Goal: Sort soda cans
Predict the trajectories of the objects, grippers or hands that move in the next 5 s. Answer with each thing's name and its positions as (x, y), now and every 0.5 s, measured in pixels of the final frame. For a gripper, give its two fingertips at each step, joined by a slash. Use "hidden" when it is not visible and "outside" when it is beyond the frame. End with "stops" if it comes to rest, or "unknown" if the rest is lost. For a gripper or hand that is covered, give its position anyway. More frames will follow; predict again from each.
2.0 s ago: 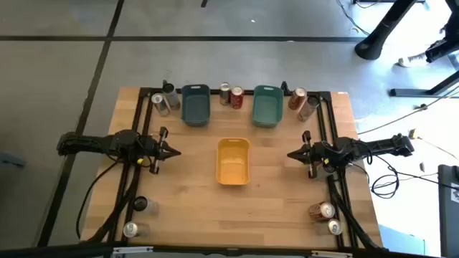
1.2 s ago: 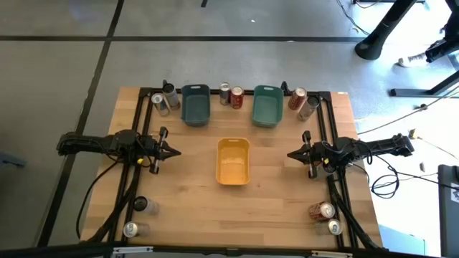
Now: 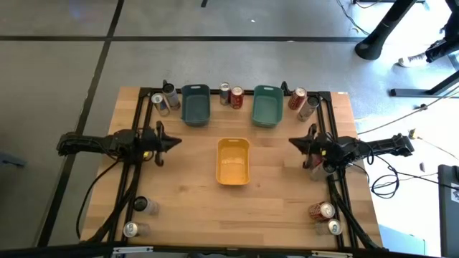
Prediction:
robot's left gripper: (182, 140)/(182, 140) (177, 122)/(177, 122) (165, 103)/(165, 103) (164, 77)/(164, 77) (157, 61)/(157, 61) (157, 66)/(166, 70) (147, 77)/(161, 85) (150, 84)/(162, 91) (152, 92)/(164, 99) stops
robot's right gripper: (289, 138)/(289, 137) (296, 123)/(296, 123) (296, 119)/(297, 119) (297, 118)/(298, 117) (297, 119)/(297, 118) (295, 120)/(296, 120) stops

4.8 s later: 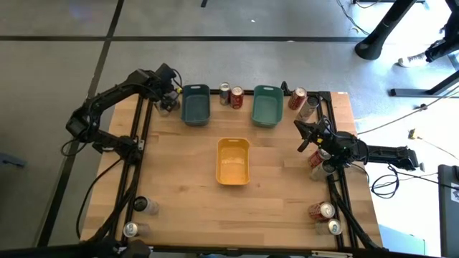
slim silver can: (161, 105) (161, 105) (161, 105) (161, 105) (162, 107) (168, 105) (183, 97) (192, 88) (192, 89) (193, 93) (190, 94)
robot's left gripper: (154, 94)/(165, 102) (154, 95)/(164, 102) (155, 101)/(164, 109) (156, 104)/(166, 112) (158, 110)/(166, 116) (159, 110)/(166, 116) (171, 98)/(178, 105) (186, 89)/(192, 96) (187, 83)/(193, 91) (188, 89)/(193, 96) (182, 90)/(187, 97)

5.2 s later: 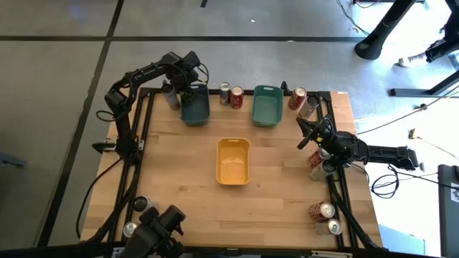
slim silver can: (224, 94) (224, 94) (224, 94) (224, 94) (224, 94) (224, 94) (224, 94) (224, 94) (224, 94) (223, 92) (220, 84)
robot's left gripper: (181, 90)/(187, 98) (181, 85)/(188, 94) (188, 69)/(196, 78) (199, 62)/(208, 73) (207, 62)/(217, 76) (221, 70)/(229, 83) (223, 77)/(230, 90) (222, 82)/(228, 95) (223, 84)/(228, 94) (223, 83)/(227, 91) (219, 72)/(223, 81)

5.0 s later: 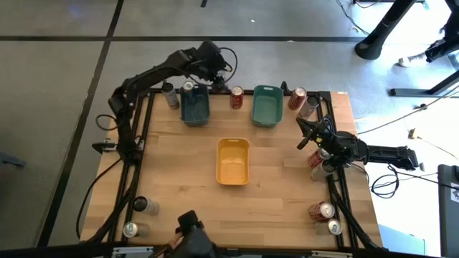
slim silver can: (220, 84) (205, 87) (196, 97) (192, 102) (190, 104) (189, 105) (188, 105) hidden hidden hidden hidden
robot's left gripper: (219, 72)/(223, 81) (204, 76)/(209, 85) (194, 88)/(200, 96) (186, 94)/(192, 101) (184, 97)/(192, 103) (183, 96)/(193, 103) (184, 80)/(195, 88) (194, 78)/(203, 89) (208, 87)/(213, 100) (203, 113)/(208, 124) (205, 118)/(210, 130)
robot's right gripper: (297, 119)/(297, 118) (297, 119)/(297, 119) (296, 120)/(296, 120) (296, 120)/(296, 120) (296, 120)/(296, 120) (296, 120)/(296, 120) (296, 119)/(296, 119) (300, 116)/(300, 115) (300, 113)/(300, 113) (288, 137)/(288, 136) (293, 170)/(292, 170)

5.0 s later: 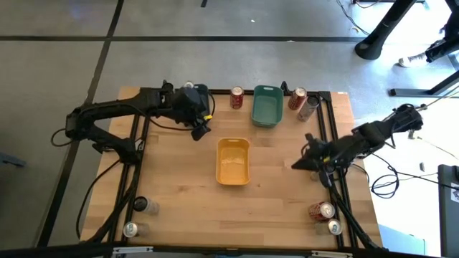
robot's right gripper: (293, 170)/(292, 170) (302, 202)/(302, 202) (327, 225)/(327, 224) (337, 234)/(343, 219) (334, 237)/(342, 218) (331, 235)/(339, 216) (328, 235)/(337, 216) (331, 234)/(341, 216) (327, 236)/(337, 218) (327, 237)/(335, 221) (328, 233)/(333, 223)

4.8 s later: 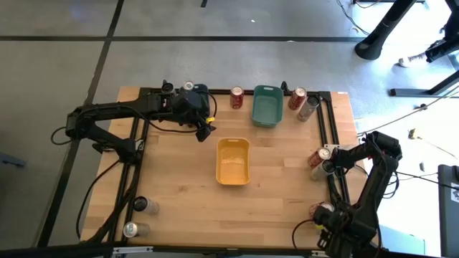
slim silver can: (328, 227) hidden hidden hidden (250, 146) (240, 138) (223, 125) (214, 115) (208, 102) (207, 107) (205, 112)
robot's left gripper: (209, 116)/(216, 128) (209, 116)/(216, 128) (210, 118)/(215, 131) (211, 132)/(213, 146) (214, 136)/(215, 146) (217, 133)/(217, 134) (213, 129)/(213, 129) (215, 126)/(215, 126) (198, 115)/(198, 115) (195, 116)/(195, 116) (199, 119)/(199, 119)
robot's right gripper: (328, 234)/(334, 222) (330, 238)/(336, 226) (318, 240)/(322, 228) (291, 206)/(292, 193) (267, 163)/(266, 150) (238, 139)/(237, 127) (229, 128)/(228, 117) (215, 119)/(216, 107) (212, 107)/(214, 97) (210, 117)/(211, 106) (202, 113)/(204, 101)

